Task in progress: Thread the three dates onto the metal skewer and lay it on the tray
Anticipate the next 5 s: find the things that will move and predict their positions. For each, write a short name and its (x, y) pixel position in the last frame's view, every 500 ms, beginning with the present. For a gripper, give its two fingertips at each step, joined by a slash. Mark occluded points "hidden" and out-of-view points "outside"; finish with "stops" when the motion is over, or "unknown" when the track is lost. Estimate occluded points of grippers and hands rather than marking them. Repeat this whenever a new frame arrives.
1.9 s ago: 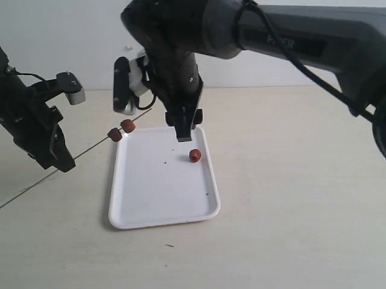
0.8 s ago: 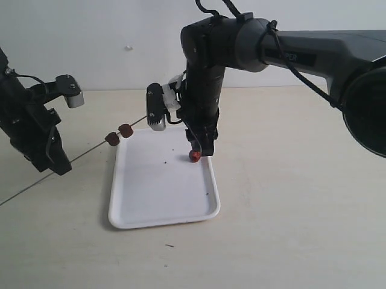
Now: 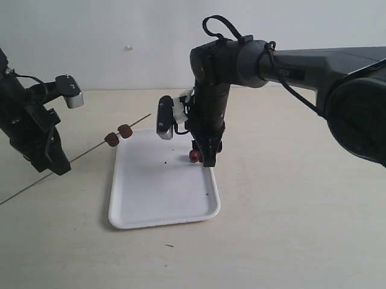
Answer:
robot's right gripper: (205, 162)/(203, 143) (197, 168)/(198, 150) (200, 171)/(204, 153) (187, 164)/(193, 146) (194, 157)/(196, 139) (194, 171)/(196, 153) (190, 169)/(193, 151) (194, 165)/(196, 155) (194, 164)/(196, 154) (181, 152)/(184, 141) (184, 95)/(189, 90)

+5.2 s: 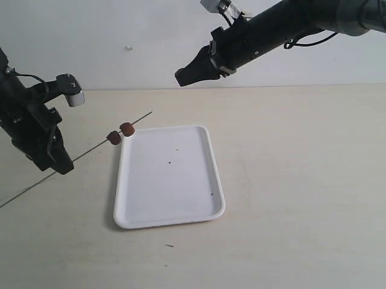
metal skewer: (74, 160) (81, 157) (84, 152) (84, 151) (85, 150) (88, 149) (89, 149) (90, 148) (107, 149) (124, 150) (141, 151)
red date: (114, 138) (121, 132) (122, 128) (121, 127) (121, 125) (124, 123) (124, 122) (125, 121) (134, 118) (144, 115) (153, 113)
red date: (127, 129) (133, 123) (134, 119) (133, 117) (133, 116) (135, 114) (136, 113) (136, 111) (143, 108) (149, 104) (156, 101)
robot's left gripper: (67, 168)/(67, 169) (75, 165)/(75, 165) (77, 160)/(78, 161) (78, 160)/(78, 161) (78, 160)/(79, 161) (82, 159)/(82, 160) (83, 158)/(83, 158) (84, 157)/(84, 158) (86, 155)/(87, 155) (95, 145)/(96, 145) (142, 157)/(143, 157)
robot's right gripper: (178, 81)/(183, 78) (173, 99)/(178, 97) (160, 98)/(166, 97) (156, 100)/(161, 99) (141, 107)/(147, 106) (138, 110)/(147, 108) (134, 111)/(148, 109) (137, 113)/(154, 109) (159, 123)/(175, 117) (223, 130)/(224, 130) (244, 97)/(245, 97)

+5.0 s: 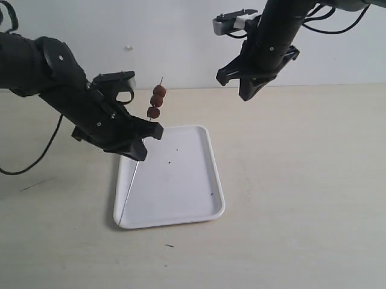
metal skewer: (141, 151) (149, 182) (154, 192) (156, 192) (154, 190) (148, 190) (143, 190) stops
red date: (153, 113) (155, 140) (157, 150) (158, 151) (157, 151) (155, 153) (153, 155) stops
red date: (156, 101) (156, 133) (158, 144) (159, 145) (157, 144) (155, 145) (153, 145) stops
red date: (159, 91) (157, 125) (158, 138) (159, 139) (158, 137) stops
robot's left gripper: (142, 157)/(143, 157) (153, 184)/(154, 183) (153, 196)/(155, 196) (157, 192)/(158, 192) (153, 190)/(162, 187) (143, 190)/(161, 186) (116, 181)/(136, 181) (100, 146)/(101, 146) (33, 122)/(33, 122) outside outside
robot's right gripper: (244, 97)/(245, 97) (253, 85)/(253, 85) (246, 87)/(246, 87) (242, 89)/(242, 89) (241, 89)/(241, 89) (241, 89)/(241, 89) (242, 89)/(243, 89) (252, 95)/(253, 95) (307, 74)/(308, 74) outside outside

